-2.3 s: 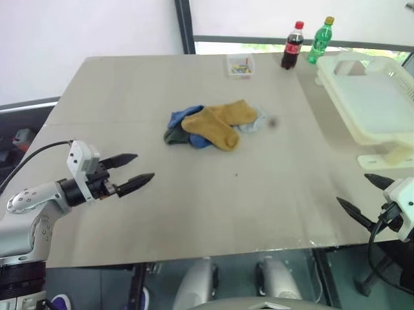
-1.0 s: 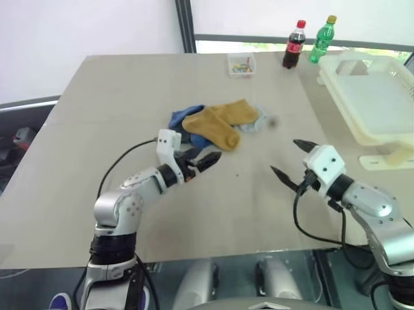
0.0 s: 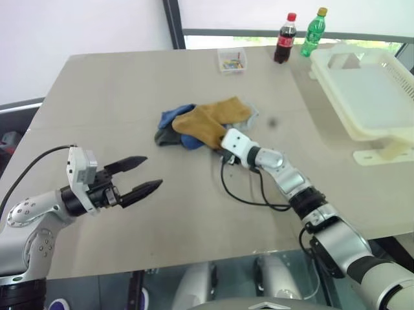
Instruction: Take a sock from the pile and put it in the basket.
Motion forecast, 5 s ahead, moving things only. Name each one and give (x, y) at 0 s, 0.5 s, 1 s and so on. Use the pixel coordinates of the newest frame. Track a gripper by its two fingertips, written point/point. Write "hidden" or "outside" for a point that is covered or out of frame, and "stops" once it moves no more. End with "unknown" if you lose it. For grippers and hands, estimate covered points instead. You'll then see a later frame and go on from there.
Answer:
mustard yellow sock: (202, 127) (207, 133) (229, 161) (247, 176) (255, 174) (262, 175) (265, 175) (253, 170) (206, 160) (208, 176) (243, 183)
blue sock: (201, 134) (204, 134) (208, 133) stops
left gripper: (148, 158)/(163, 180) (150, 154)/(167, 176) (159, 153)/(175, 175) (181, 158)/(197, 177) (210, 166)/(226, 180) (230, 171)/(236, 177) (236, 174)/(236, 175) (225, 164)/(225, 166) (184, 141)/(184, 144) (219, 164)/(219, 166) (265, 175)/(266, 177)
right gripper: (213, 149)/(225, 138) (223, 154)/(227, 151) (248, 177)/(249, 175) (269, 188)/(273, 181) (281, 186)/(289, 171) (286, 189)/(298, 171) (288, 194)/(300, 176) (290, 194)/(302, 177) (292, 194)/(304, 177) (294, 197)/(307, 180) (295, 202)/(310, 187)

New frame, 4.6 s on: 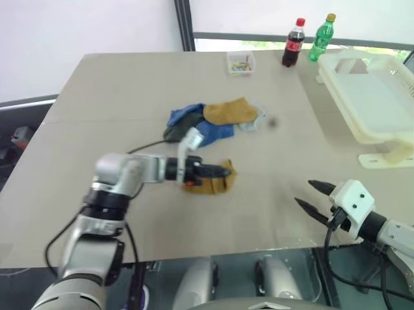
mustard yellow sock: (212, 180) (251, 184) (267, 185) (271, 187) (275, 198) (280, 198) (279, 197) stops
left gripper: (230, 170)/(230, 173) (274, 176)/(275, 178) (256, 171)/(264, 181) (243, 181)/(246, 186) (237, 186)/(240, 190) (221, 139)/(234, 146) (231, 125)/(242, 132) (242, 111)/(249, 118) (237, 108)/(245, 114) (237, 107)/(245, 114) (245, 110)/(251, 116)
right gripper: (294, 198)/(308, 181) (296, 203)/(311, 188) (290, 200)/(305, 188) (292, 196)/(298, 192) (302, 199)/(311, 192) (300, 181)/(314, 167) (296, 170)/(311, 157) (292, 160)/(309, 147) (292, 156)/(310, 143) (318, 185)/(348, 164) (333, 187)/(367, 160)

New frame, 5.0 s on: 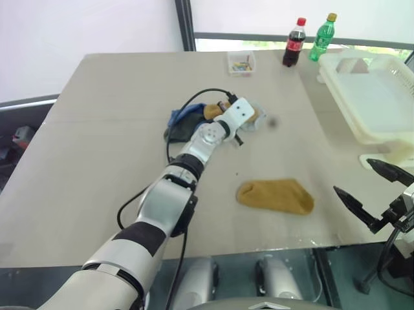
mustard yellow sock: (231, 112) (233, 112) (234, 112) (233, 112) (227, 128) (247, 144) (280, 162) (275, 166) (274, 177) (272, 188) (275, 195)
left gripper: (245, 110)/(251, 116) (248, 110)/(255, 119) (251, 112)/(257, 118) (249, 113)/(251, 116) (232, 134)/(234, 136) (252, 149)/(253, 151) (285, 163)/(287, 166) (260, 145)/(269, 153) (254, 161)/(259, 166) (248, 177)/(250, 180) (249, 191)/(249, 192)
right gripper: (333, 187)/(367, 160) (331, 179)/(365, 152) (331, 177)/(364, 150) (328, 178)/(361, 151) (320, 179)/(350, 153) (316, 178)/(346, 153) (315, 176)/(345, 157) (298, 166)/(322, 159) (298, 179)/(314, 173) (298, 191)/(306, 188) (302, 197)/(305, 195)

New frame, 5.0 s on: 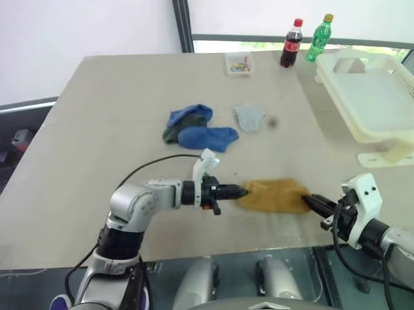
mustard yellow sock: (274, 196) (276, 197) (277, 197) (277, 197) (283, 197) (293, 199) (294, 202) (293, 203) (296, 209) (298, 215) (321, 169)
mustard yellow sock: (275, 195) (276, 194) (278, 195) (279, 195) (283, 196) (293, 197) (294, 200) (293, 201) (296, 207) (298, 213) (321, 168)
blue sock: (208, 138) (210, 138) (207, 139) (209, 139) (211, 139) stops
left gripper: (249, 191)/(249, 192) (248, 185)/(248, 187) (233, 180)/(246, 190) (235, 187)/(244, 195) (264, 192)/(266, 196) (288, 187)/(289, 189) (303, 196)/(305, 199) (294, 193)/(296, 198) (275, 185)/(277, 201) (256, 177)/(258, 204) (248, 165)/(251, 197)
right gripper: (302, 197)/(305, 195) (305, 201)/(307, 200) (310, 201)/(325, 191) (298, 199)/(301, 196) (296, 201)/(297, 198) (300, 205)/(302, 201) (311, 211)/(317, 200) (314, 211)/(327, 194) (305, 211)/(313, 201) (295, 212)/(299, 207) (318, 164)/(319, 161)

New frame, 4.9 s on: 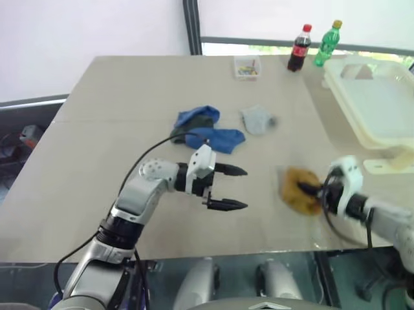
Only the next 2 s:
mustard yellow sock: (302, 192) (397, 78) (380, 108) (383, 109) (384, 109)
mustard yellow sock: (302, 191) (397, 77) (380, 107) (383, 107) (384, 108)
blue sock: (215, 139) (211, 139) (206, 139) (208, 139) (210, 139)
left gripper: (247, 173)/(248, 205) (251, 135)/(262, 163) (252, 121)/(267, 148) (221, 133)/(239, 155) (196, 142)/(214, 163)
right gripper: (298, 185)/(299, 183) (398, 76)/(400, 74) (375, 101)/(380, 96) (330, 140)/(350, 129) (304, 179)/(331, 164)

